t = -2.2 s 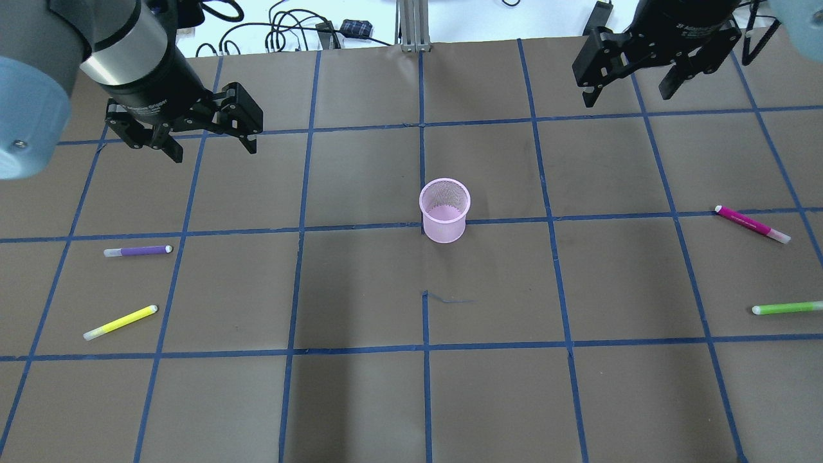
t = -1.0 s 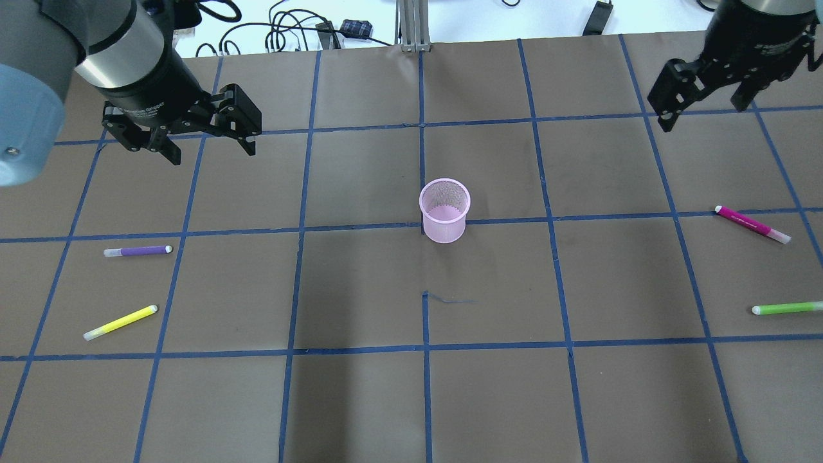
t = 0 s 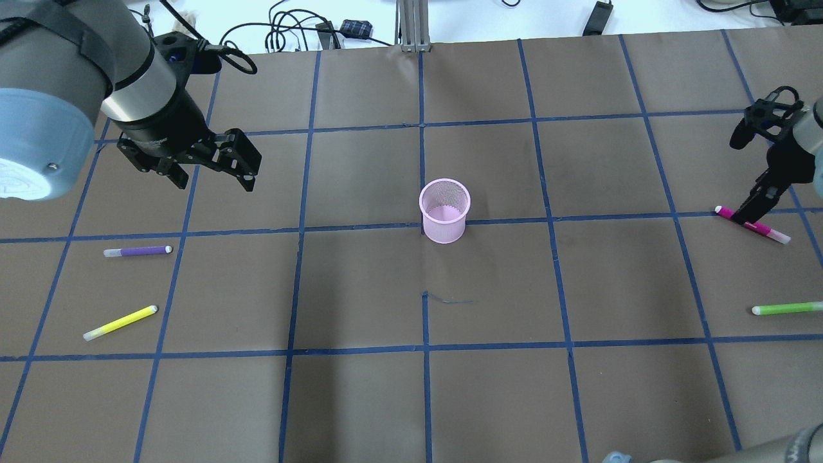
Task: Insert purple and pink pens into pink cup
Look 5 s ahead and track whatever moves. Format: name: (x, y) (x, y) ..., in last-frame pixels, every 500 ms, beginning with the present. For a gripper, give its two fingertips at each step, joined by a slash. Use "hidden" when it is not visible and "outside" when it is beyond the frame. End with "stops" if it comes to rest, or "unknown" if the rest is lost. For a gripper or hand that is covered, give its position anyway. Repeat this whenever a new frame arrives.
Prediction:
pink pen: (752, 225) (752, 225) (752, 225) (753, 225) (755, 225) (757, 224) (691, 194) (605, 161) (521, 130) (481, 152) (455, 154)
robot's left gripper: (189, 184)/(250, 185) (176, 203)/(219, 227) (147, 217)/(158, 257) (132, 215)/(127, 256) (161, 213)/(153, 252) (172, 219)/(157, 256) (173, 221)/(162, 259) (170, 229)/(161, 267) (166, 234)/(158, 268) (162, 246)/(159, 258) (158, 246)/(158, 249)
robot's right gripper: (738, 218)/(763, 185) (726, 222)/(744, 189) (723, 223)/(738, 192) (719, 228)/(733, 200) (720, 225)/(729, 208) (728, 216)/(731, 210) (718, 168)/(722, 162) (601, 117)/(607, 111) (502, 109)/(509, 104) (462, 134)/(469, 129) (441, 129)/(449, 124)

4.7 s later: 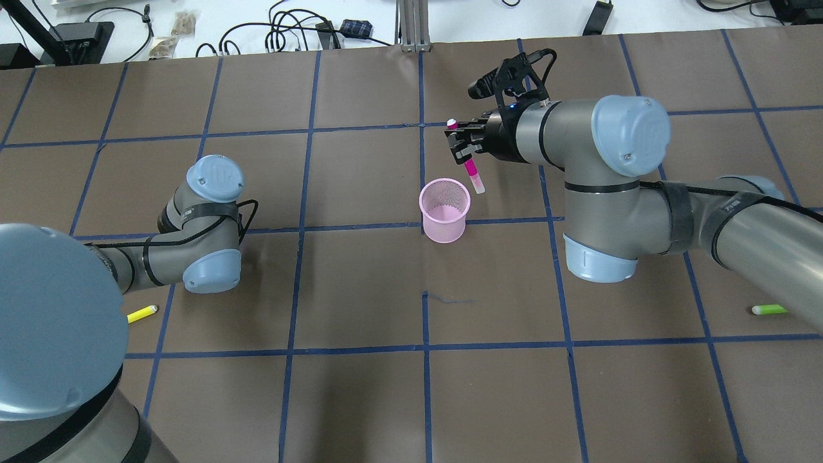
pink pen: (465, 157) (449, 152) (439, 169) (438, 191) (439, 205) stops
purple pen: hidden hidden (139, 188) hidden hidden hidden (360, 135) (396, 151) (446, 174) (450, 175) (453, 177)
robot's left gripper: (160, 249)/(159, 253) (157, 241)/(156, 244) (153, 199)/(152, 203) (177, 160)/(177, 164) (205, 145)/(206, 149) (260, 134)/(262, 137) (334, 116)/(336, 119) (407, 127)/(411, 129) (442, 151)/(446, 154) (442, 152)/(458, 162) (421, 139)/(456, 161)
robot's right gripper: (450, 134)/(458, 129) (434, 128)/(442, 124) (422, 143)/(430, 138) (425, 167)/(432, 163) (419, 166)/(446, 151) (450, 100)/(493, 84) (526, 74)/(573, 66) (580, 94)/(636, 82) (610, 114)/(674, 102) (608, 119)/(671, 108) (607, 120)/(670, 109)

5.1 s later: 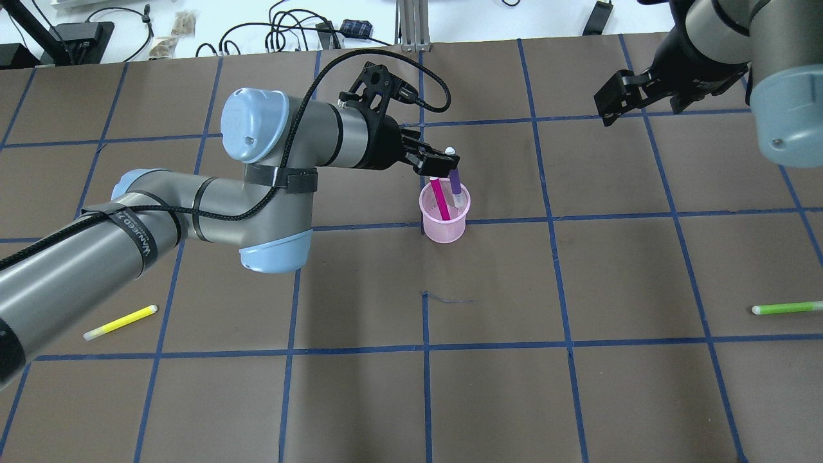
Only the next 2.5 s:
purple pen: (454, 177) (450, 203) stops
robot's left gripper: (421, 139)/(456, 161) (418, 139)/(453, 161) (409, 131)/(446, 153) (372, 102)/(417, 115) (282, 156)/(338, 159) (213, 188)/(274, 180)
robot's right gripper: (607, 120)/(670, 109) (607, 119)/(670, 108) (608, 117)/(671, 106) (616, 104)/(684, 97) (613, 106)/(689, 108) (594, 113)/(670, 114)

